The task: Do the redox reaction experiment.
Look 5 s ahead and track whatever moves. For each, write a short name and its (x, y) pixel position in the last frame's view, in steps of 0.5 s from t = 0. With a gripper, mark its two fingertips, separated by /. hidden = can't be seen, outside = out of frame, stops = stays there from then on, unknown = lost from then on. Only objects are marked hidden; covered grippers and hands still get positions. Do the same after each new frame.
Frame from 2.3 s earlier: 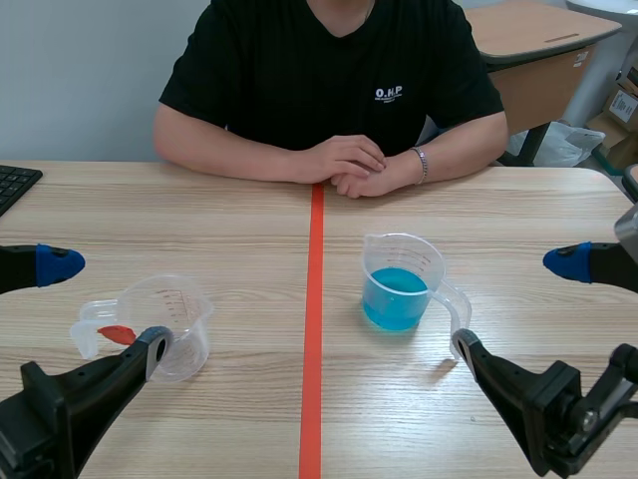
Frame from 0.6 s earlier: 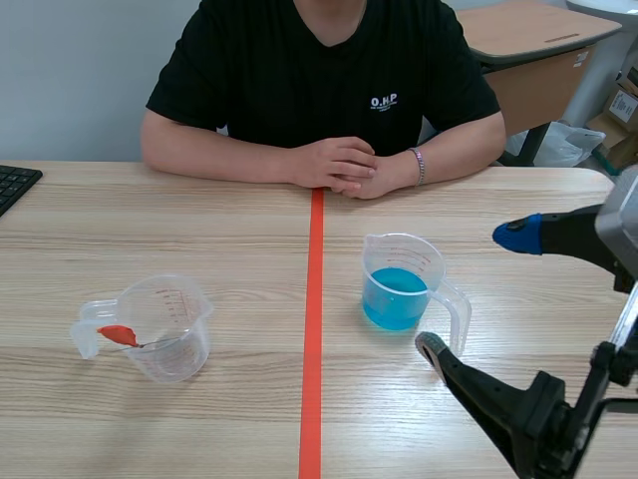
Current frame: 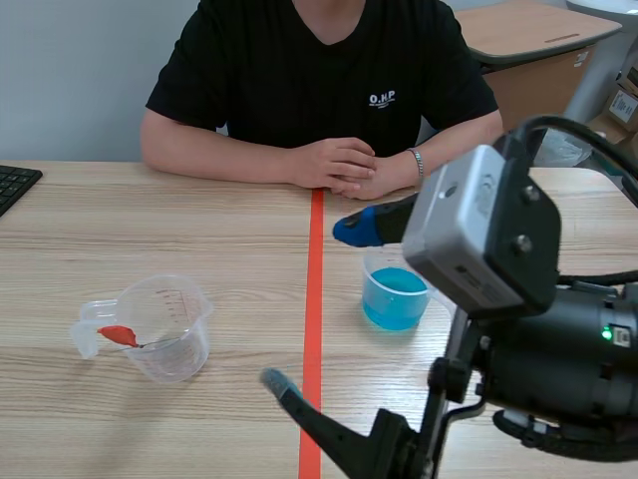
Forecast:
metal plate with red tab: (148, 339) (148, 339) (148, 339) (149, 334) (151, 329) (155, 316) (161, 291) (149, 257) (154, 195) (281, 151) (403, 142)
robot's right gripper: (272, 372)/(337, 238) (173, 400)/(228, 258) (115, 374)/(164, 246) (108, 355)/(156, 234) (113, 320)/(138, 257) (126, 286)/(127, 282) (137, 247)/(138, 244) (114, 197)/(116, 194) (106, 108)/(109, 105) (281, 60)/(282, 58) (422, 58)/(424, 56)

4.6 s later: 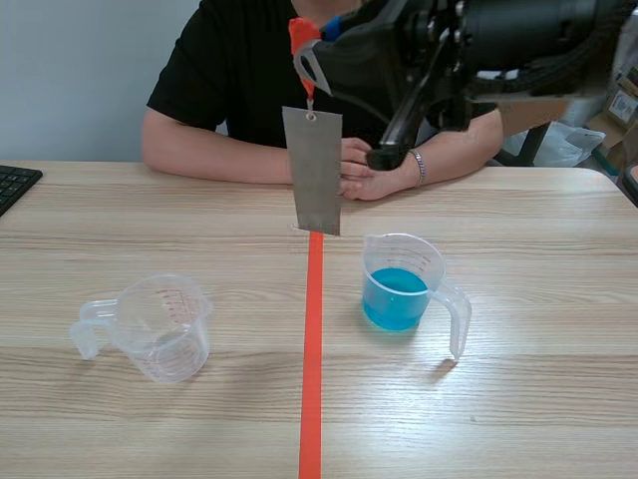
metal plate with red tab: (313, 143) (426, 142) (422, 151) stops
robot's left gripper: outside outside outside outside (44, 362)/(44, 362) (204, 277)/(204, 277) (288, 252)/(288, 252) (339, 231)/(339, 231) (357, 222)/(357, 222) (363, 220)/(363, 220) (363, 220)/(363, 220)
robot's right gripper: (309, 58)/(310, 55) (434, 58)/(436, 56) (434, 69)/(436, 66) stops

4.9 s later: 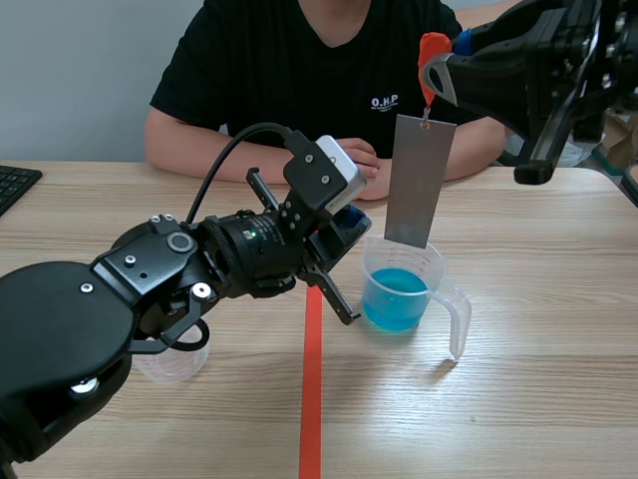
metal plate with red tab: (420, 155) (420, 155) (418, 157) (416, 159) (414, 158) (415, 170) (409, 201) (397, 239) (395, 259) stops
robot's left gripper: (363, 220)/(363, 220) (363, 220)/(363, 220) (313, 224)/(313, 224) (147, 236)/(147, 236) (26, 401)/(26, 401) outside outside stops
robot's right gripper: (432, 69)/(434, 67) (433, 70)/(434, 68) (432, 70)/(434, 67) (432, 70)/(433, 67) (428, 71)/(429, 68) (435, 94)/(436, 91) (424, 126)/(426, 124) (404, 183)/(405, 181) (399, 201)/(400, 199) stops

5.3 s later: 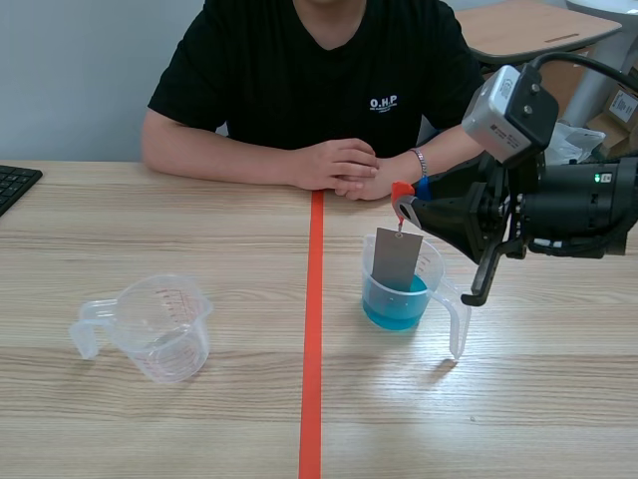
metal plate with red tab: (395, 260) (403, 252) (423, 231) (418, 186) (421, 159) (426, 150) (431, 142) (434, 137) stops
robot's left gripper: outside outside outside outside outside outside outside (67, 366)/(67, 366) (221, 283)/(221, 283) (305, 252)/(305, 252) (353, 235)/(353, 235)
robot's right gripper: (401, 204)/(402, 202) (406, 206)/(407, 204) (436, 167)/(437, 165) (439, 117)/(440, 115) (448, 77)/(449, 74) (461, 48)/(463, 46) stops

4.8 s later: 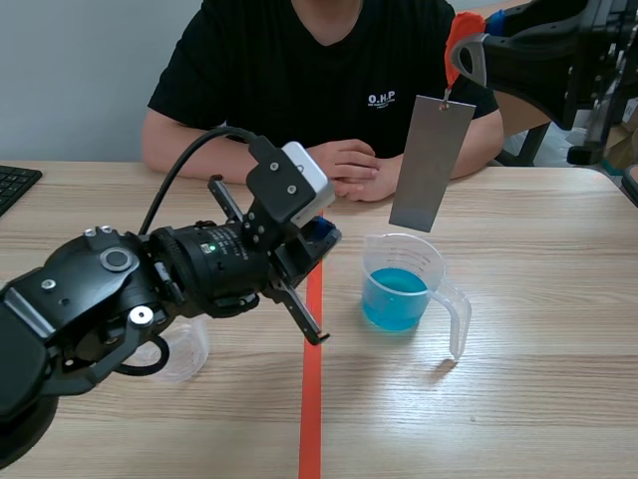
metal plate with red tab: (435, 138) (435, 138) (435, 138) (435, 138) (435, 138) (435, 138) (435, 138) (435, 138) (431, 145) (427, 162) (418, 192)
robot's left gripper: (334, 234)/(334, 234) (382, 219)/(382, 219) (382, 219)/(382, 219) (384, 217)/(384, 217) (378, 219)/(378, 219) (373, 218)/(373, 218) (282, 293)/(282, 293) (87, 358)/(87, 358) outside outside outside
robot's right gripper: (461, 49)/(463, 46) (461, 49)/(463, 46) (461, 49)/(463, 46) (461, 49)/(463, 46) (461, 49)/(463, 46) (461, 49)/(463, 46) (461, 49)/(463, 46) (461, 49)/(463, 47) (458, 51)/(460, 49) (451, 80)/(452, 78) (434, 120)/(435, 118)

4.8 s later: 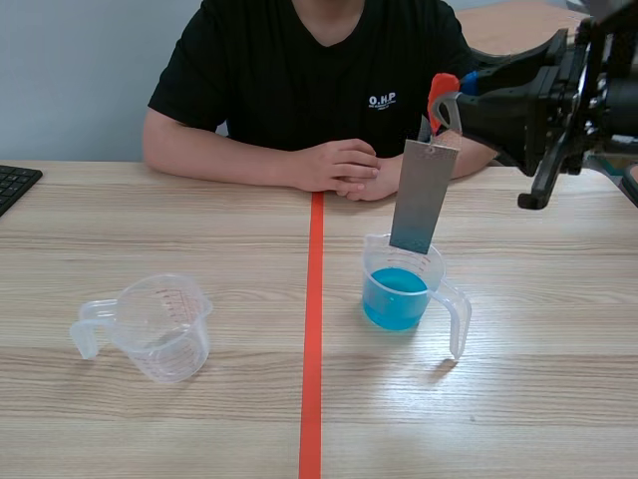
metal plate with red tab: (425, 175) (407, 218) (394, 253) (394, 255) (394, 255) (396, 255) (404, 249) (410, 206) (412, 159) (416, 146) (421, 134)
robot's right gripper: (440, 104)/(442, 102) (420, 146)/(421, 144) (401, 197)/(402, 195) (400, 197)/(401, 195) (400, 197)/(401, 195) (400, 197)/(401, 195) (411, 190)/(412, 189) (428, 127)/(430, 125) (438, 76)/(439, 74) (450, 39)/(451, 37) (452, 32)/(454, 30)

